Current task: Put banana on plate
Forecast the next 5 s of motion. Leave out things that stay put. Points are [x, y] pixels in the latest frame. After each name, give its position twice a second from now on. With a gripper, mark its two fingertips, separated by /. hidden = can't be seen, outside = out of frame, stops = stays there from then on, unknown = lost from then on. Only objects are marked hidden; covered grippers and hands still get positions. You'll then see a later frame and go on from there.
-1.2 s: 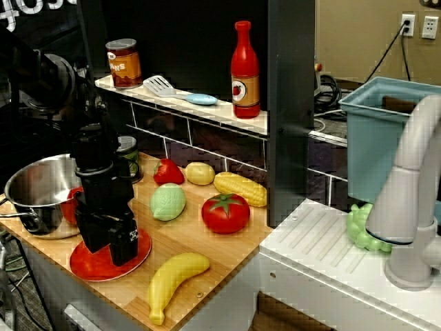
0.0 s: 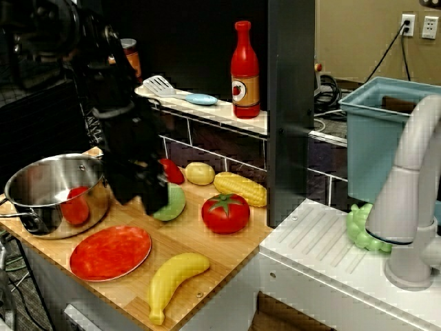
yellow toy banana: [172, 279] [172, 279] [172, 279] [172, 279] [172, 279] [171, 279] [168, 277] [155, 242] [140, 188] [128, 195] [116, 228]
black robot gripper: [123, 201]/[154, 211] [144, 245]/[175, 267] [155, 264]/[186, 288] [158, 258]/[189, 280] [151, 255]/[181, 275] [145, 270]/[175, 288] [142, 282]/[171, 295] [131, 248]/[158, 258] [116, 192]/[141, 201] [104, 200]/[129, 208] [94, 230]/[116, 241]

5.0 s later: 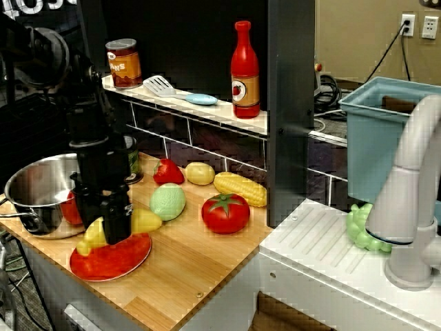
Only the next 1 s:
yellow toy banana: [116, 228] [102, 246] [105, 257]
black robot gripper: [94, 230]/[116, 241] [83, 236]/[108, 246] [81, 238]/[107, 248]

